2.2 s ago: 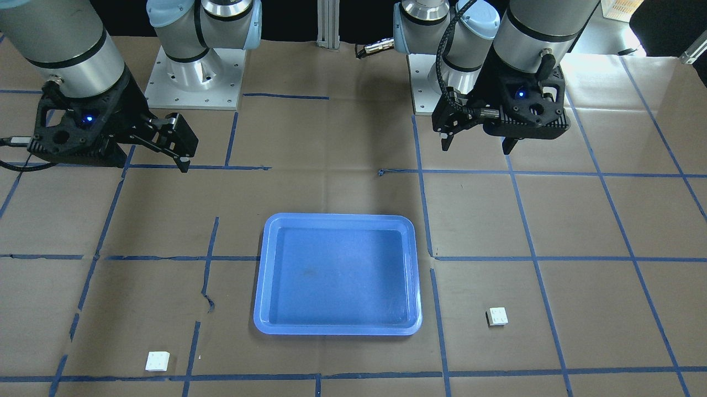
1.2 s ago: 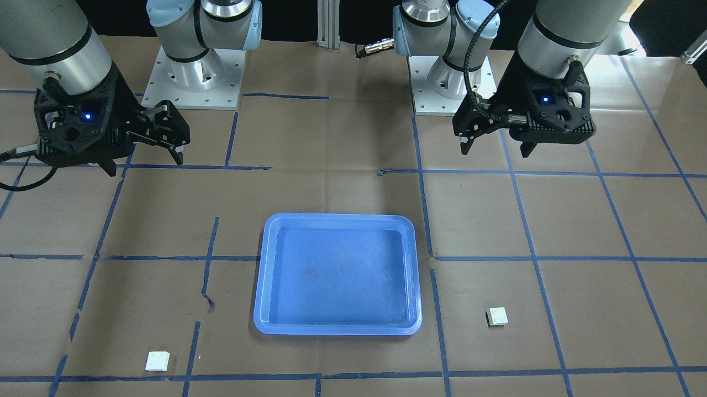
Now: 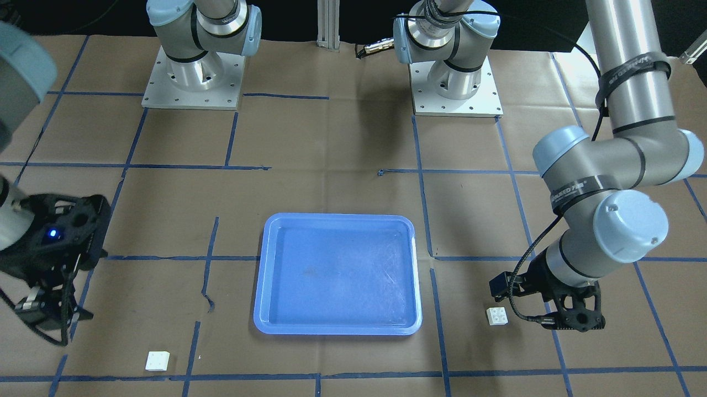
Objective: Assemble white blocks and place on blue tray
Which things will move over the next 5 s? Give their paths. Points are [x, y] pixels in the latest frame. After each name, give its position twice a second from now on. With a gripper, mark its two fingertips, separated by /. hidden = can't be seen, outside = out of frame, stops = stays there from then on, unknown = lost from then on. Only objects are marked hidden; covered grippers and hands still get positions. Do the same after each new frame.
white block: [158, 361] [158, 361] [158, 361] [158, 361] [158, 361] [159, 358] [159, 355] [156, 350] [162, 340] [213, 303] [262, 270]
white block: [497, 316] [499, 318] [500, 319] hidden hidden hidden [356, 263] [352, 262] stops
robot's left gripper: [534, 306]/[492, 306] [518, 315]/[482, 315] [511, 318]/[491, 318] [473, 310]/[456, 308] [379, 279]/[365, 271] [361, 274]/[355, 260] [355, 270]/[354, 256] [349, 267]/[349, 252] [351, 278]/[349, 243] [367, 262]/[361, 222] [407, 211]/[395, 169]
robot's right gripper: [89, 292]/[77, 351] [99, 345]/outside [130, 349]/outside [149, 334]/[143, 383] [152, 332]/[148, 379] [155, 337]/[152, 375] [156, 346]/[155, 367] [155, 348]/[154, 366] [153, 332]/[151, 351] [187, 282]/[185, 300] [265, 261]/[262, 278]

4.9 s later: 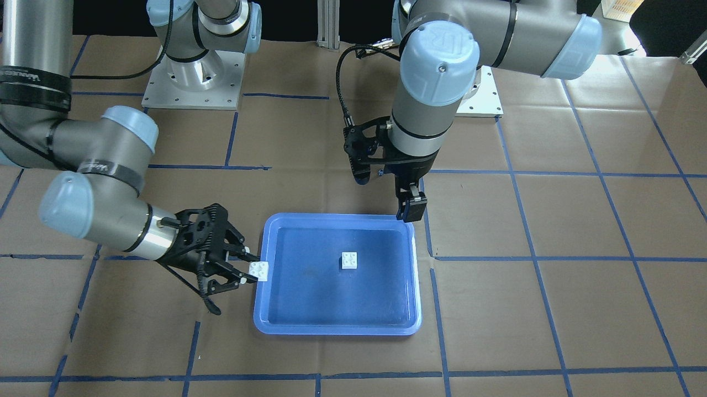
white block: [258, 270] [293, 270] [327, 269] [331, 268] [334, 266] stops
robot's left gripper: [401, 218]/[389, 175] [450, 180]/[429, 139] [489, 167]/[447, 137] [513, 142]/[459, 133] [515, 134]/[462, 136] stops
robot's right gripper: [256, 263]/[254, 279] [314, 255]/[312, 270] [327, 261]/[325, 275] [334, 258]/[332, 272] stops

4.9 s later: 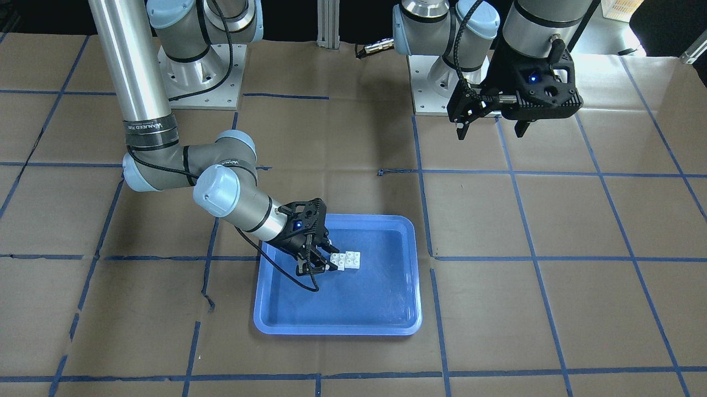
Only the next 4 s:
robot's right gripper: [336, 254]/[334, 268] [336, 255]/[334, 268] [336, 252]/[333, 271] [336, 248]/[333, 273] [331, 238]/[320, 275] [309, 219]/[284, 253] [262, 198]/[217, 214] [228, 161]/[173, 164] [197, 139]/[139, 141]

